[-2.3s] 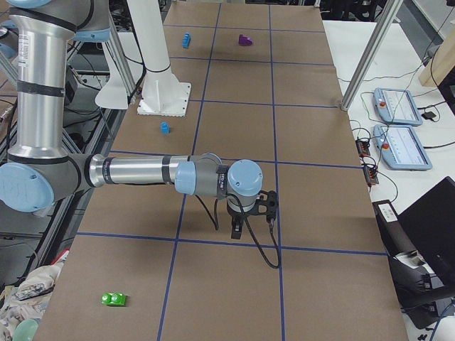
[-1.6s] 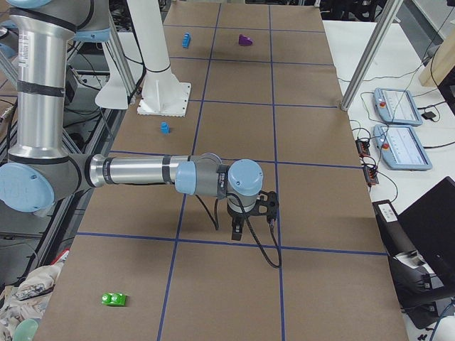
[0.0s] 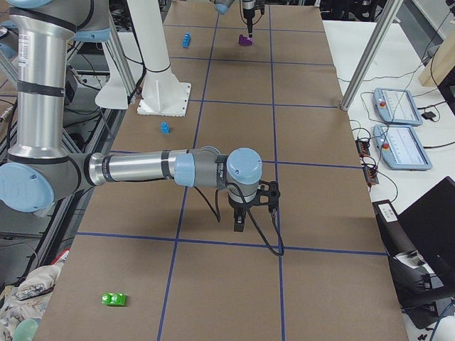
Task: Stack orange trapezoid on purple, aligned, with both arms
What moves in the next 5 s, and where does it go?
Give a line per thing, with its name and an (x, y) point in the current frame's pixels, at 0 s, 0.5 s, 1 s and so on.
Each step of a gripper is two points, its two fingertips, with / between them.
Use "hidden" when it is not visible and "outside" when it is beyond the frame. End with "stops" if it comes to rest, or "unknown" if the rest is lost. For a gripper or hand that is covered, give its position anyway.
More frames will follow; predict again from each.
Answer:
purple trapezoid block: (245, 40) (245, 40) (245, 40) (249, 47) (259, 60) (268, 74) (273, 85) (269, 92) (265, 99) (263, 102) (263, 102)
robot's left gripper: (249, 34)/(249, 41) (241, 38)/(240, 44) (238, 42)/(238, 46) (240, 42)/(239, 45) (256, 49)/(256, 51) (269, 65)/(267, 68) (265, 88)/(264, 91) (259, 97)/(257, 101) (257, 101)/(254, 104) (261, 96)/(256, 104) (277, 75)/(272, 84)
robot's right gripper: (241, 201)/(239, 226) (242, 198)/(240, 223) (244, 197)/(243, 222) (251, 193)/(250, 218) (252, 191)/(251, 215) (252, 189)/(252, 214) (251, 188)/(251, 213) (251, 188)/(250, 212) (251, 187)/(250, 211) (255, 180)/(254, 204) (255, 166)/(254, 185)

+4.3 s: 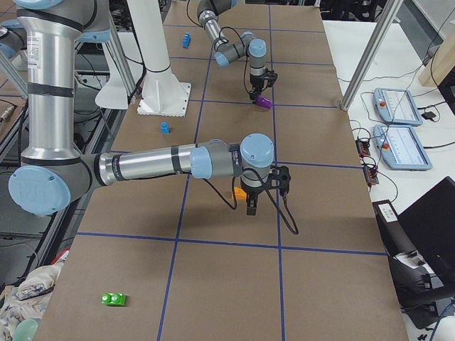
orange trapezoid block: (239, 194) (239, 194) (239, 194) (239, 194) (239, 194) (239, 192) (240, 187) (240, 182) (247, 148) (255, 112) (260, 89)
robot's left gripper: (257, 100)/(254, 105) (270, 88)/(264, 97) (280, 61)/(276, 70) (281, 39)/(275, 49) (280, 33)/(274, 43) (279, 32)/(272, 41) (279, 32)/(273, 41) (280, 27)/(274, 36) (281, 13)/(274, 22) outside/(271, 7) outside/(269, 4)
robot's right gripper: (251, 187)/(251, 210) (257, 169)/(256, 191) (246, 169)/(245, 189) (239, 179)/(239, 197) (239, 182)/(239, 199) (240, 186)/(240, 202) (235, 190)/(235, 200) (235, 176)/(235, 183) (253, 131)/(252, 137) (257, 92)/(255, 96) (257, 88)/(254, 91)

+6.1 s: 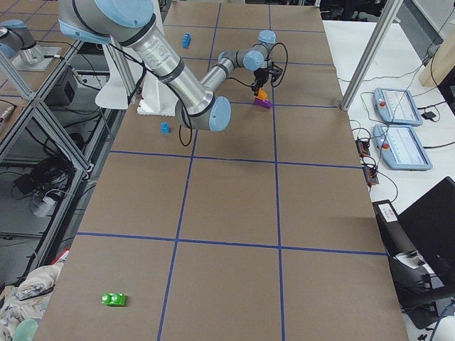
robot's left gripper: outside/(267, 5) outside/(267, 5) outside/(267, 5) outside/(267, 5) outside/(267, 5) outside/(267, 4) outside/(267, 4) outside/(264, 2) outside/(261, 3) outside outside
robot's right gripper: (258, 93)/(255, 97) (259, 93)/(256, 96) (259, 94)/(256, 97) (258, 95)/(256, 99) (258, 96)/(256, 99) (259, 96)/(256, 100) (264, 83)/(257, 93) (267, 83)/(262, 96) (278, 137)/(278, 155) (269, 202)/(273, 226) (252, 227)/(253, 253)

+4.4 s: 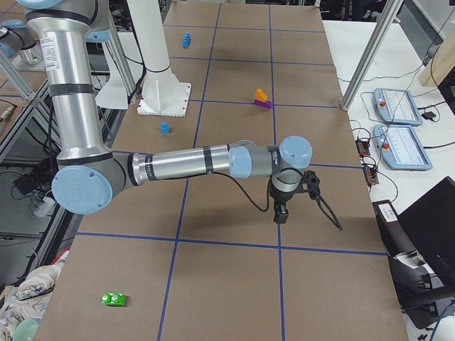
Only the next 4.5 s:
robot's left gripper: outside outside outside outside/(247, 0) outside/(249, 2) stops
robot's right gripper: (275, 192)/(279, 215) (255, 224)/(256, 249) (246, 231)/(247, 257) (244, 232)/(244, 258) (244, 232)/(244, 258) (244, 232)/(244, 259) (246, 225)/(246, 252) stops

